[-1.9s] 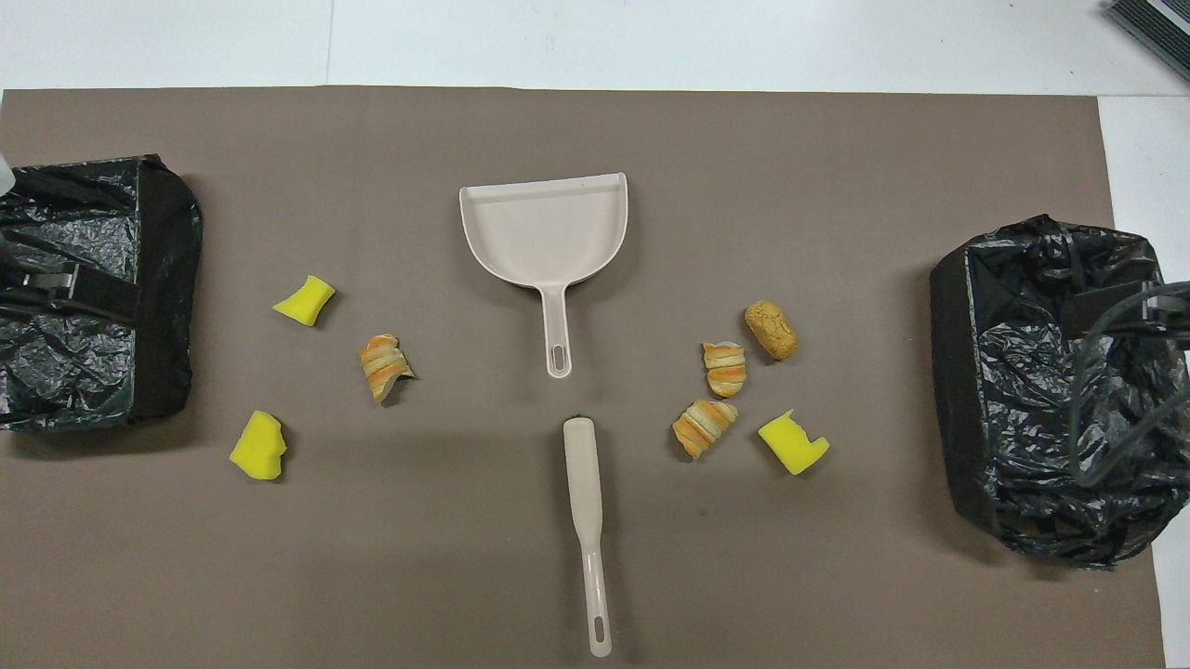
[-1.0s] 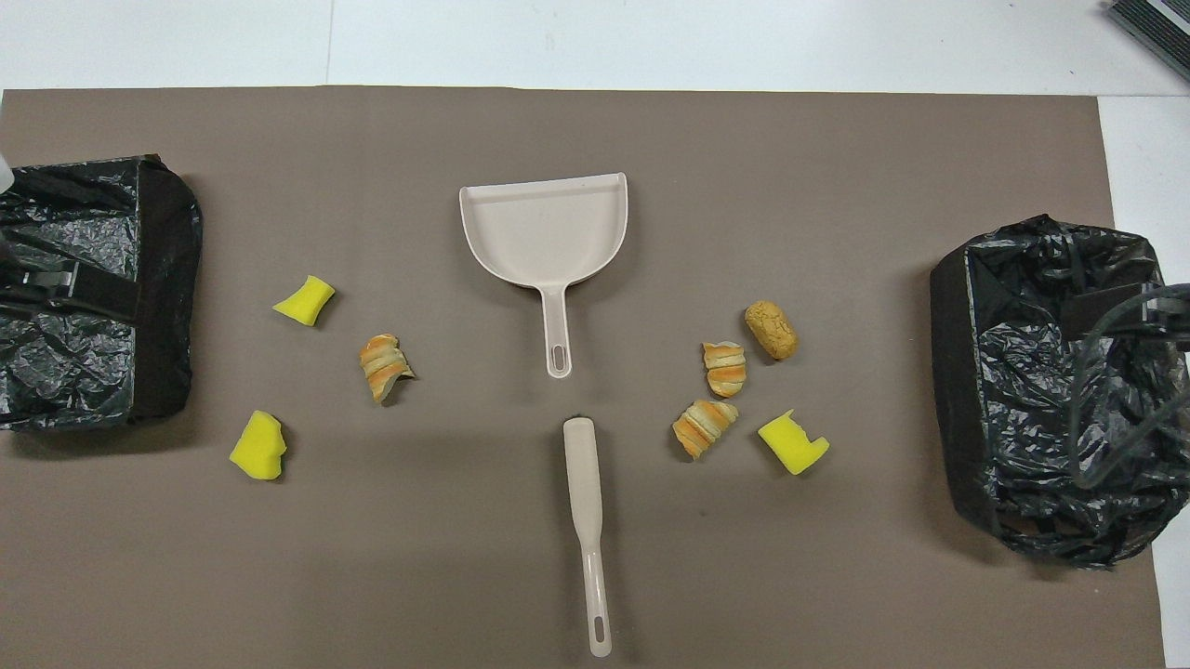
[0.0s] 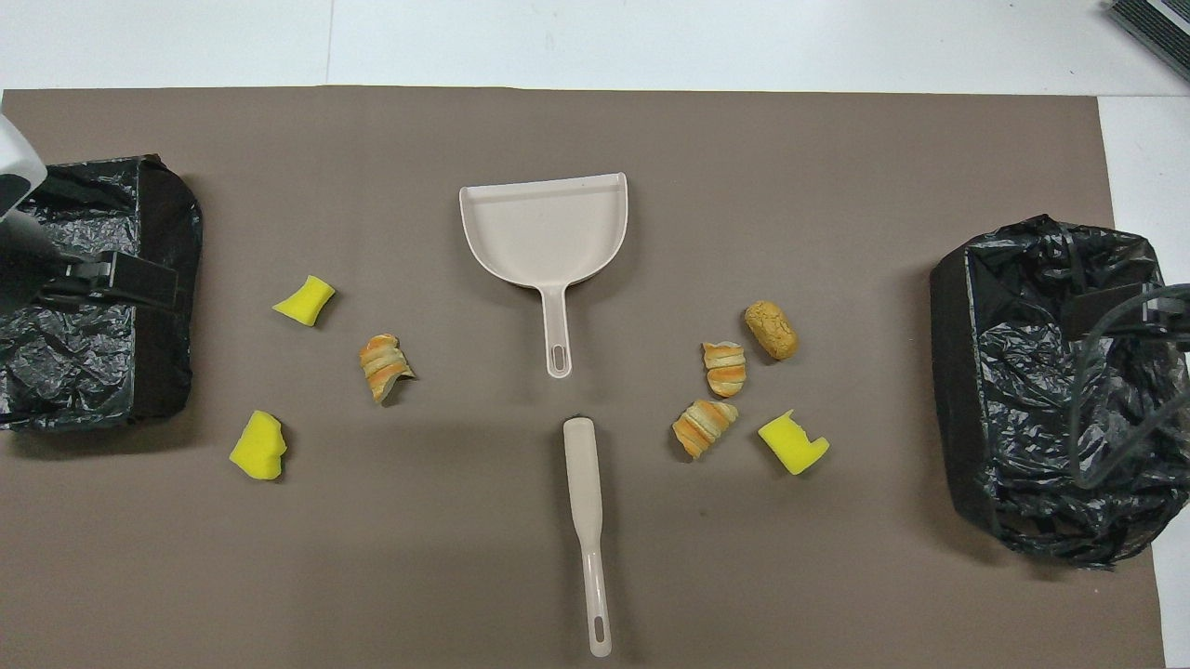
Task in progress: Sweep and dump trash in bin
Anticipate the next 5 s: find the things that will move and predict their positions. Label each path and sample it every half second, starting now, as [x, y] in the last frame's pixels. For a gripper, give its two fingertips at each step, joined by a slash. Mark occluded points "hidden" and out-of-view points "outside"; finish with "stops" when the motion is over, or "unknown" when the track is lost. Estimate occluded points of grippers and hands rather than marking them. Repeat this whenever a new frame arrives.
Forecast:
beige dustpan: [545, 253] [545, 253] [545, 253] [545, 253] [545, 253] [545, 253] [545, 253] [546, 251] [550, 251] [630, 261] [688, 294]
beige hand brush: [588, 530] [588, 530] [588, 530] [588, 530] [588, 530] [588, 530] hidden hidden [562, 533] [487, 527] [389, 460]
robot's left gripper: [175, 301]/[75, 300] [251, 304]/[160, 300] [367, 359]/[286, 343] [495, 444]/[419, 426] [599, 541]/[526, 527] [640, 586]/[570, 574] [619, 574]/[584, 569] [602, 565]/[580, 563] [574, 567]/[555, 566] [497, 570]/[476, 570] [409, 505]/[387, 508]
robot's right gripper: [1180, 337]/[1072, 327] [1181, 337]/[1073, 327] [1176, 349]/[1069, 339] [1104, 344]/[1003, 341] [871, 298]/[785, 297] [652, 306]/[580, 308] [594, 320]/[524, 324] [574, 313]/[548, 316] [574, 312]/[552, 315] [670, 284]/[648, 293] [748, 295]/[728, 310]

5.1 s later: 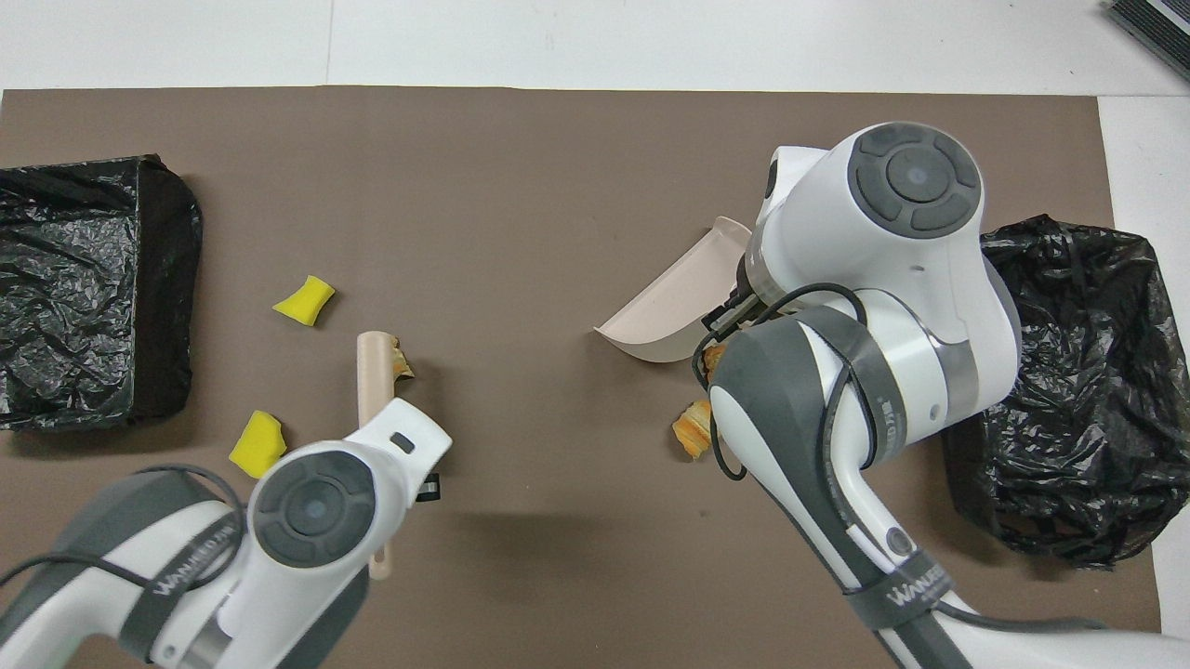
beige dustpan: [695, 299] [694, 305] [694, 313] [695, 316] [695, 316] [695, 309] [659, 325] [604, 365] [572, 387] stops
beige hand brush: [376, 450] [290, 400] [235, 375] [209, 367] [175, 375] [182, 373] [188, 363] [243, 360] [308, 377] [385, 410] [446, 430]
small yellow sponge piece: [305, 299] [305, 299] [305, 299] [305, 299] [305, 299] [305, 299] [305, 299] [320, 298] [361, 307] [436, 331] [513, 358]
striped croissant piece: [385, 366] [385, 366] [385, 366] [385, 366] [385, 366] [385, 366] [385, 366] [385, 366] [387, 368] [428, 384] [498, 407]
robot's left gripper: [392, 491]/[370, 494] [298, 434]/[275, 435] [232, 408]/[208, 408] [216, 408]/[193, 408] [179, 416]/[156, 417] [188, 414]/[165, 414] [193, 402]/[170, 402] [243, 392]/[222, 391] [307, 416]/[287, 413] [378, 446]/[360, 442] [476, 484]/[459, 479]
robot's right gripper: [749, 298]/[729, 313] [615, 331]/[613, 332] [683, 330]/[665, 340] [817, 343]/[770, 395] [815, 366]/[774, 413] [797, 377]/[782, 395] [776, 364]/[766, 386] [710, 372]/[708, 396] [668, 388]/[667, 411] stops

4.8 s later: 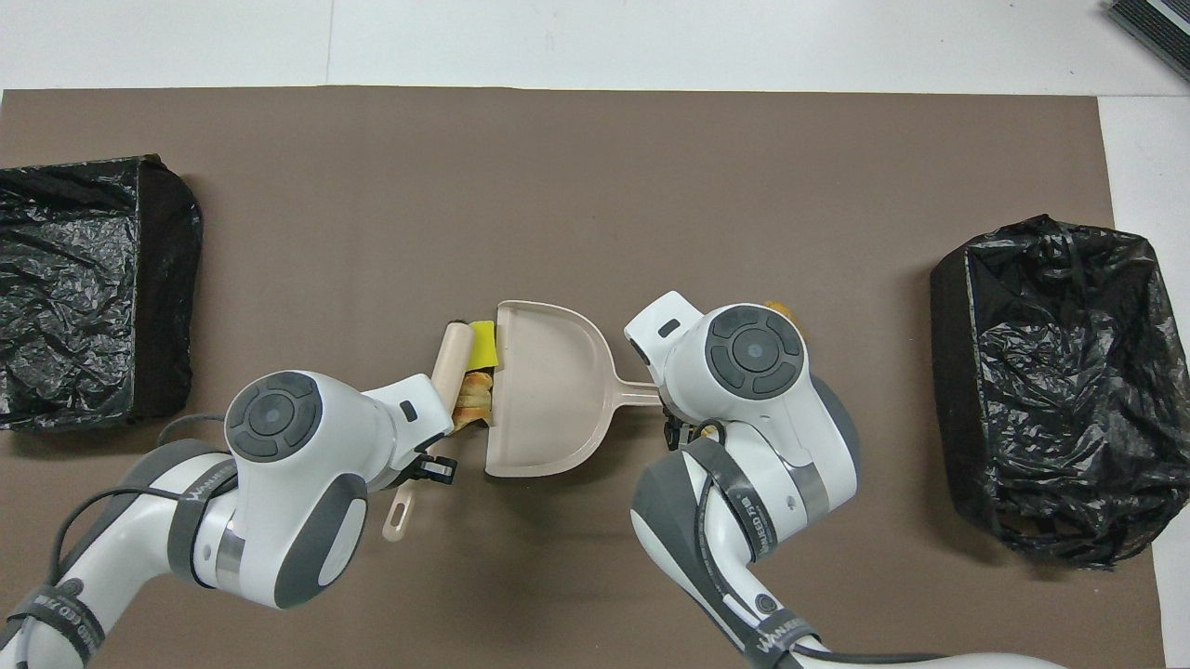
beige dustpan: [567, 388] [567, 388] [567, 388] [567, 388] [567, 388] [567, 388] [567, 388] [567, 388] [567, 388] [596, 364] [695, 329]
beige hand brush: [429, 426] [465, 436] [440, 439] [325, 455] [248, 506] [253, 513] [340, 473] [441, 445] [476, 427] [431, 431] [464, 489]
small yellow sponge piece: [482, 346] [552, 372] [595, 388] [595, 388] [595, 388] [595, 388] [595, 388] [595, 388] [595, 388] [624, 366] [723, 336]
chunky yellow sponge piece: hidden hidden [258, 446] hidden hidden [282, 433] [372, 403] [485, 387] [543, 379] [572, 353] [667, 320]
striped croissant piece: [472, 400] [530, 417] [565, 427] [565, 427] [565, 427] [565, 427] [565, 427] [565, 427] [565, 427] [591, 404] [682, 375]
robot's left gripper: [431, 467]/[413, 463] [514, 494]/[496, 489] [459, 473]/[439, 477] [354, 481]/[333, 492] [268, 545]/[247, 559] [292, 546]/[271, 557] [354, 499]/[334, 505] [468, 482]/[449, 483] [487, 465]/[468, 466] [430, 446]/[409, 450] [477, 531]/[456, 534]
robot's right gripper: [672, 385]/[670, 408] [673, 385]/[671, 408] [673, 385]/[671, 408] [674, 387]/[673, 410] [674, 387]/[673, 409] [674, 387]/[673, 409] [675, 387]/[673, 410] [675, 387]/[673, 410] [675, 387]/[673, 410] [699, 368]/[696, 391] [805, 341]/[802, 366]

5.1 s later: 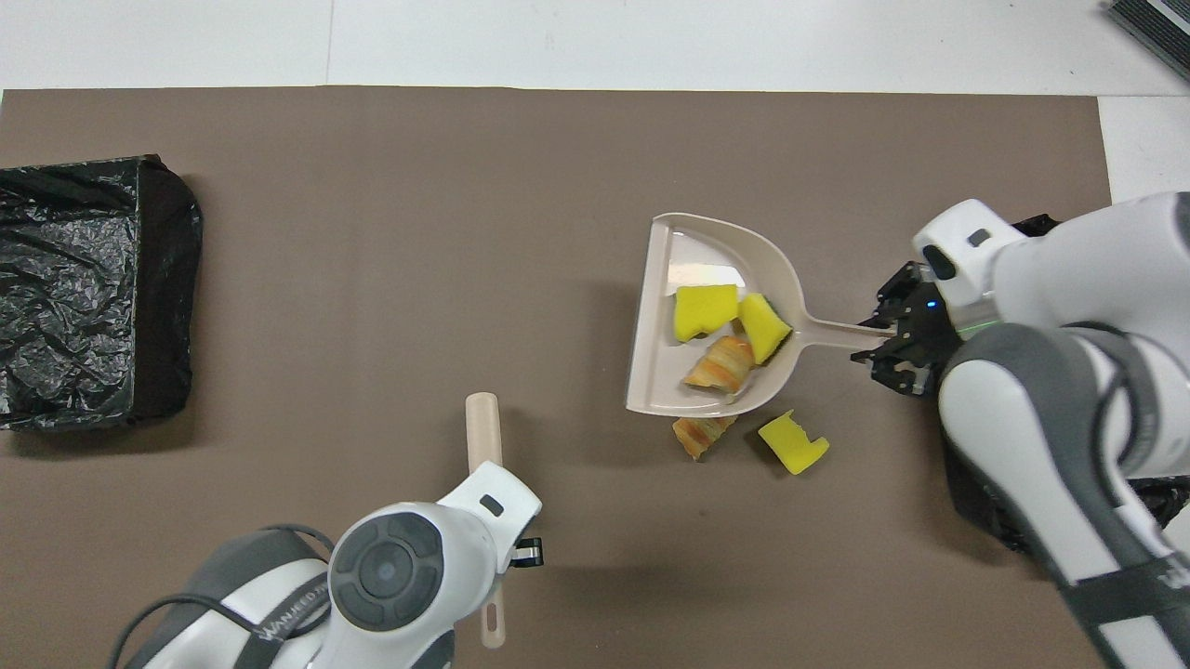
beige dustpan: [734, 318] [998, 330] [1180, 353] [1159, 362] [1166, 364] [1136, 342] [983, 251] [792, 192] [594, 208] [523, 250] [525, 252]
beige hand brush: [487, 515] [507, 544] [519, 556] stops
small yellow sponge piece: [762, 327] [1030, 336] hidden [1002, 333] stops
chunky yellow sponge piece: [705, 310] [959, 323] [1139, 339] [1062, 323] [1054, 320] [1056, 331] hidden hidden [1056, 336] stops
striped croissant piece: [720, 366] [981, 377] [1155, 388] [1037, 375] [1020, 374] stops
robot's left gripper: [504, 555]/[483, 557] [532, 604]/[512, 606] [534, 599]/[503, 603] [532, 551]/[459, 570] [457, 481]/[378, 501] [335, 421]/[250, 429] [220, 403]/[126, 395] [122, 352]/[18, 341] [121, 329]/[18, 319] [136, 295]/[37, 285] [137, 291]/[38, 281]
robot's right gripper: [869, 330]/[866, 355] [1187, 337]/[1186, 366] outside outside outside outside outside [897, 257]/[874, 279] [630, 298]/[606, 306] [553, 341]/[530, 345] [561, 340]/[538, 343]

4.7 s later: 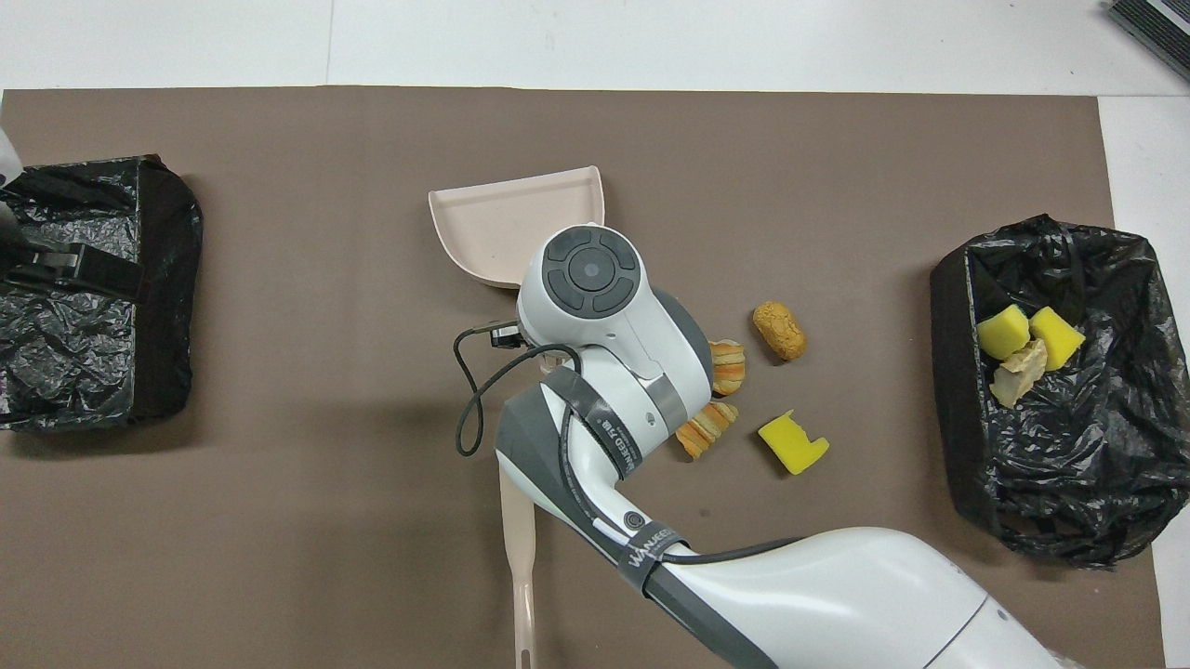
beige hand brush: [519, 556] [519, 556] [519, 556] [519, 556] [519, 556] [519, 556] [519, 556] [525, 552] [550, 539] [635, 561] [775, 503]
robot's right gripper: [556, 334]/[533, 337] [561, 341]/[538, 344] [597, 323]/[528, 333] [678, 406]/[590, 419] [596, 565]/[511, 580] [555, 592]/[481, 606] [563, 608]/[494, 623] [537, 617]/[517, 621] [553, 598]/[532, 600] [646, 637]/[621, 639] [820, 569]/[793, 570]

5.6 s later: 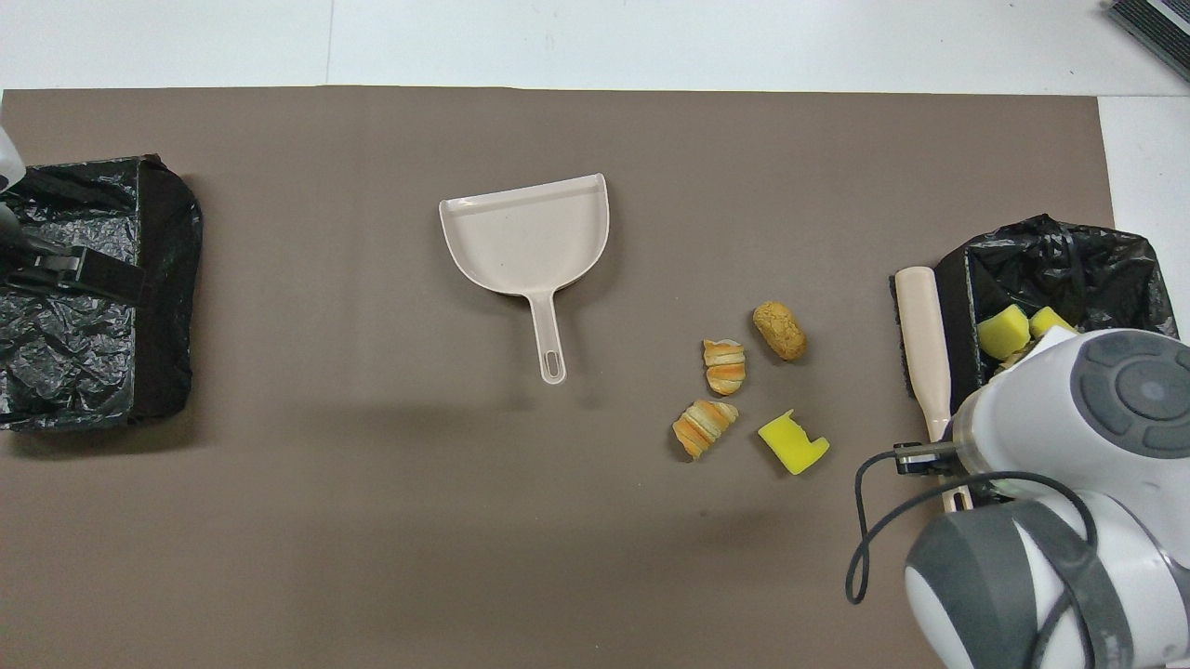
beige dustpan: [528, 256] [528, 256] [528, 256] [528, 256] [528, 256] [528, 256] [517, 247] [485, 231] [458, 261] [454, 333] [470, 377]
beige hand brush: [932, 385] [912, 376] [885, 368] [835, 388] [798, 394] [848, 424] [825, 461] [762, 463] [767, 468] [806, 494] [796, 518]
golden-brown nugget: [779, 331] [779, 331] [779, 331] [779, 331] [741, 336] [736, 336] [734, 335] [727, 330] [720, 323] stops
small striped croissant piece: [723, 366] [723, 366] [723, 366] [723, 366] [710, 371] [708, 372] [705, 370] [691, 363] stops
striped croissant piece: [703, 427] [703, 427] [703, 427] [703, 427] [703, 427] [703, 427] [698, 427] [680, 427] [660, 427] stops
L-shaped yellow sponge piece: [792, 442] [792, 442] [792, 442] [792, 442] [792, 442] [792, 442] [777, 438] [727, 425] [716, 431] [756, 458] [755, 468]
robot's left gripper: [139, 295]/[40, 285] [191, 300]/[98, 287] [398, 321]/[319, 321] [486, 340]/[416, 353] [571, 348]/[503, 362] [577, 325]/[521, 339] [556, 324]/[534, 329] [469, 296]/[445, 293] [393, 325]/[375, 308] [349, 353]/[345, 330] [388, 404]/[387, 380]
robot's right gripper: [957, 461]/[931, 463] [935, 440]/[912, 442] [908, 427]/[886, 430] [865, 440]/[845, 444] [809, 449]/[789, 452] [874, 481]/[851, 482] [847, 517]/[827, 518] [765, 517]/[746, 518] [786, 528]/[765, 529] [842, 567]/[819, 567] [801, 586]/[781, 586]

